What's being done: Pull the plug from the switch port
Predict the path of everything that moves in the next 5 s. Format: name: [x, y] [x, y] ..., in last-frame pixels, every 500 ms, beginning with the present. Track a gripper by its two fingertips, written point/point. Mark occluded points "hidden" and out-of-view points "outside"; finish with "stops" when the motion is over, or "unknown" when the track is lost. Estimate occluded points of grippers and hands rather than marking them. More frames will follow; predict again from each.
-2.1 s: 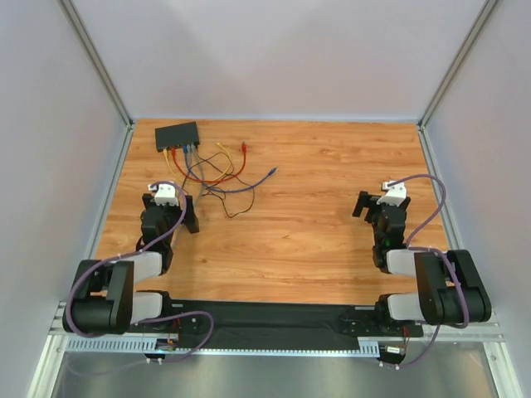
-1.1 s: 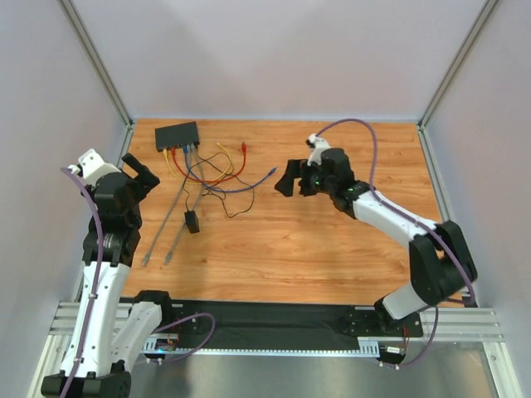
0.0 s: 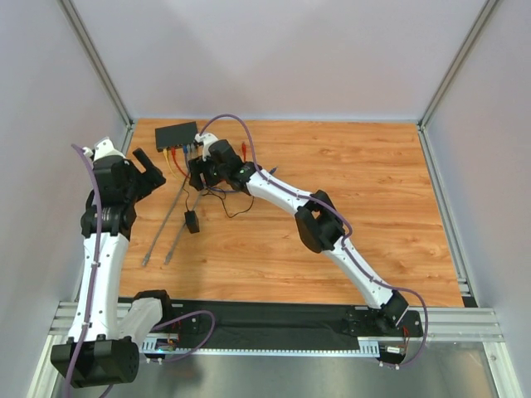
black network switch: [177, 136] [177, 136] [177, 136] [177, 136] [185, 142] [199, 153] [210, 163] [210, 163] [210, 163] [207, 163] [202, 164]
yellow ethernet cable: [203, 168] [204, 169] [204, 169] [204, 170] [211, 184] [221, 201] [226, 207] [226, 205] [225, 205] [224, 204] [221, 206]
red ethernet cable: [211, 168] [212, 171] [212, 173] [213, 176] [223, 190] [236, 205] [241, 211] [240, 211] [239, 211] [237, 209] [234, 206]
blue ethernet cable: [224, 179] [224, 179] [225, 180] [225, 180] [232, 194] [244, 213] [250, 227] [251, 226] [251, 226] [249, 224] [246, 221]
gray ethernet cable: [171, 207] [171, 207] [171, 207] [171, 207] [177, 215] [186, 227] [188, 238] stops
gray ethernet cable: [191, 206] [191, 206] [191, 206] [191, 206] [194, 215] [199, 229] [202, 243] stops
black power adapter with cord: [192, 221] [192, 221] [192, 221] [192, 221] [195, 227] [200, 237] [203, 250] stops
robot's left gripper: [136, 186]/[159, 171] [145, 178]/[168, 165] [150, 176]/[171, 163] [153, 177]/[172, 163] [142, 189]/[159, 173] [154, 204]/[165, 190] [168, 190]/[177, 180] [177, 190]/[182, 180] [179, 186]/[182, 178] [178, 188]/[181, 179] [179, 193]/[182, 184]
robot's right gripper: [192, 183]/[207, 175] [199, 186]/[211, 180] [201, 187]/[212, 182] [207, 189]/[212, 187] [213, 196]/[213, 196] [228, 222]/[228, 222] [233, 225]/[245, 217] [231, 158]/[245, 155] [224, 167]/[237, 168] [224, 166]/[229, 167] [222, 176]/[224, 176]

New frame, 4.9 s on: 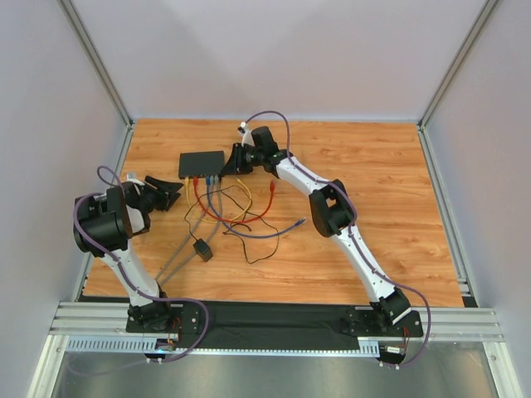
robot's left gripper: [179, 193]/[182, 184] [182, 185]/[184, 177] [184, 183]/[187, 176] [184, 182]/[185, 177] [185, 181]/[186, 176] [186, 180]/[186, 178] [187, 180]/[187, 178] [188, 179]/[188, 178] [189, 183]/[189, 181] stops
robot's right gripper: [222, 174]/[224, 174] [221, 177]/[224, 178] [223, 176]/[226, 177] [223, 176]/[226, 177] [223, 176]/[226, 176] [223, 176]/[226, 176] [223, 173]/[227, 174] [223, 173]/[233, 172] [211, 182]/[221, 175] [207, 178]/[213, 174] [204, 178]/[210, 177]

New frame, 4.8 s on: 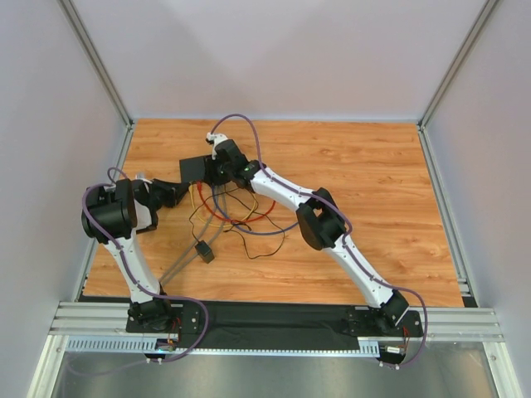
yellow ethernet cable: [224, 210] [224, 211] [225, 212] [226, 215] [226, 216] [226, 216] [226, 216] [226, 215] [229, 208] [234, 199] [257, 190]
black power adapter with cord: [204, 251] [204, 251] [204, 251] [204, 251] [204, 251] [204, 251] [204, 251] [204, 251] [204, 251] [204, 251] [207, 262]
robot's left gripper: [189, 186]/[189, 185] [189, 187]/[189, 186] [191, 193]/[191, 193] [185, 196]/[185, 196] [178, 203]/[182, 195] [176, 153]/[181, 147] [191, 177]/[195, 172] [191, 177]/[195, 172] [192, 171]/[196, 166] stops
robot's right gripper: [206, 180]/[212, 178] [198, 175]/[204, 175] [198, 169]/[204, 171] [208, 172]/[219, 172] [236, 175]/[246, 173] [242, 186]/[248, 183] [242, 189]/[249, 186] [249, 184]/[249, 184] [259, 168]/[259, 168] [250, 139]/[250, 139] [243, 111]/[243, 111]

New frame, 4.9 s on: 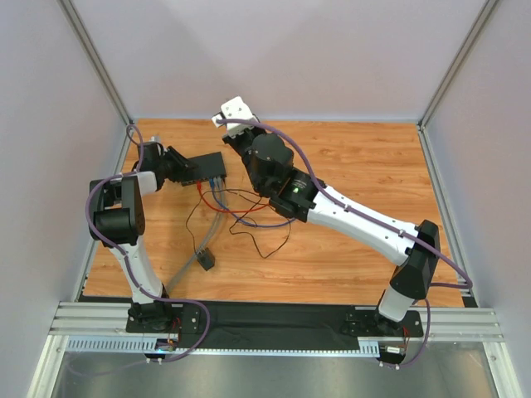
yellow ethernet cable: [257, 187] [255, 198] [258, 201] [261, 201] [261, 201] [261, 197] [265, 168] [316, 142] [341, 176] [354, 201] [354, 201]
black power adapter with cord: [206, 259] [211, 271] [213, 276] stops
robot's left gripper: [193, 171]/[197, 166] [192, 172]/[195, 167] [193, 174]/[197, 169] [194, 174]/[199, 168] [193, 171]/[197, 165] [193, 172]/[197, 166] [193, 171]/[197, 166] [192, 171]/[195, 166] [192, 173]/[195, 168] [184, 191]/[187, 184] [192, 194]/[192, 187]
robot's right gripper: [244, 116]/[244, 116] [245, 102]/[245, 102] [361, 116]/[364, 117] [252, 181]/[265, 177] [237, 185]/[246, 182] [235, 186]/[241, 184] [244, 159]/[244, 159] [299, 115]/[299, 115] [333, 174]/[333, 174] [309, 158]/[328, 160] [249, 154]/[265, 150]

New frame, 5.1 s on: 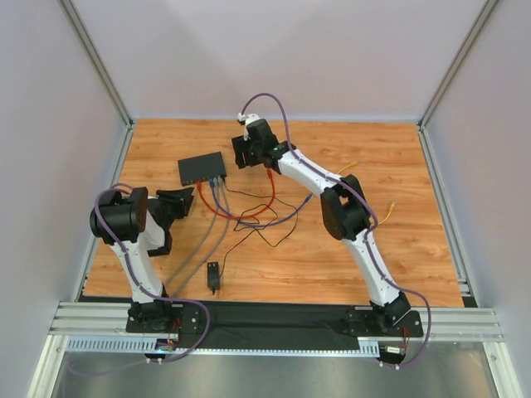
robot's left gripper: [192, 196]/[192, 188] [193, 192]/[193, 185] [194, 187]/[194, 181] [196, 186]/[196, 181] [196, 185]/[197, 181] [197, 185]/[197, 180] [197, 183]/[197, 181] [199, 183]/[199, 181] stops
robot's right gripper: [238, 161]/[252, 157] [230, 157]/[240, 155] [226, 162]/[234, 160] [223, 165]/[229, 164] [221, 163]/[227, 162] [220, 166]/[224, 166] [221, 166]/[224, 166] [223, 162]/[225, 162] [222, 161]/[226, 162] [217, 177]/[232, 172] [210, 181]/[228, 171]

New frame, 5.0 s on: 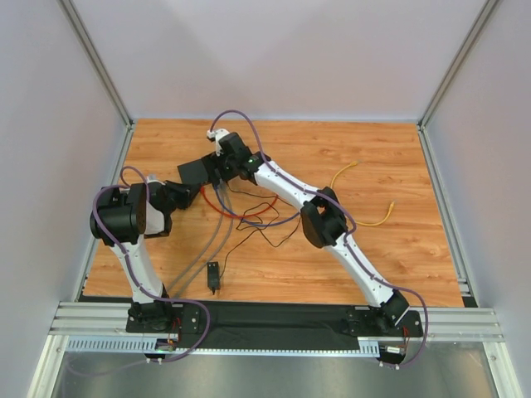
black network switch: [203, 170] [201, 173] [196, 173] [191, 174] stops
red ethernet cable: [245, 201] [245, 203] [244, 203] [246, 203] [246, 200] [246, 199] [247, 200] [258, 203] [244, 173] [258, 147] [341, 151]
robot's left gripper: [200, 187]/[200, 186] [200, 190]/[201, 189] [197, 191]/[197, 190] [204, 199]/[204, 198] [203, 190]/[203, 190] [206, 178]/[206, 177] [207, 171]/[208, 171] [207, 175]/[208, 170] [192, 171]/[197, 166] [194, 177]/[199, 171] [191, 185]/[197, 177]
robot's right gripper: [210, 180]/[229, 170] [211, 187]/[229, 179] [208, 183]/[223, 179] [201, 182]/[215, 180] [212, 180]/[232, 176] [228, 175]/[243, 166] [221, 216]/[231, 208] [225, 202]/[225, 202] [225, 143]/[225, 143] [244, 119]/[244, 119] [326, 119]/[326, 119]

